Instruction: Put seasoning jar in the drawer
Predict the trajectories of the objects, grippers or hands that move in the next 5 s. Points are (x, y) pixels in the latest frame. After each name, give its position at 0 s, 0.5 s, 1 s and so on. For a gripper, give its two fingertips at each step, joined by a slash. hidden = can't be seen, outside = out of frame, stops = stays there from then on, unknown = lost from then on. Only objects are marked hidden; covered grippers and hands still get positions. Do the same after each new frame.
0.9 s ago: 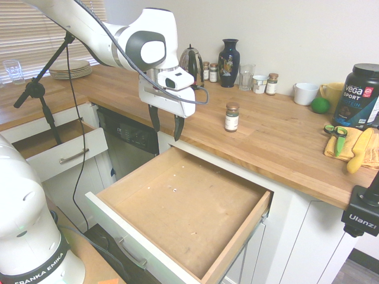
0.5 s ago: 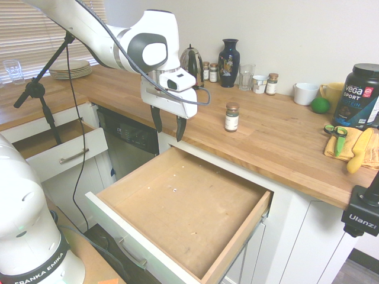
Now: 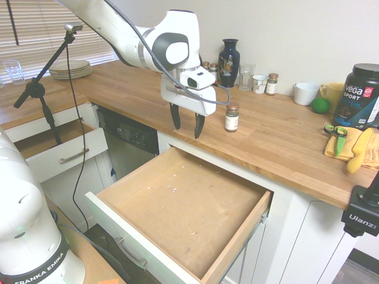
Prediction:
seasoning jar with copper lid: (232, 117) (232, 117) (232, 117) (232, 117) (232, 117) (231, 115) (230, 111) (229, 108) (214, 108) (184, 135) (173, 161)
gripper: (198, 136)/(180, 128) (213, 132)/(196, 124) (231, 129)/(214, 122) (239, 128)/(222, 122) (239, 132)/(223, 125) (241, 128)/(227, 122) (237, 126)/(229, 123) (236, 118)/(228, 116) (222, 118)/(213, 115) (194, 141)/(185, 137) (180, 172)/(171, 167)

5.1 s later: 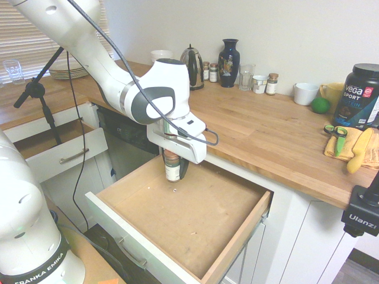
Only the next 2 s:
seasoning jar with copper lid: (172, 166) (180, 188) (177, 196) (175, 204) (172, 210)
gripper: (181, 174)/(172, 169) (188, 195)/(179, 190) (192, 204)/(183, 199) (191, 206)/(182, 201) (193, 208)/(179, 199)

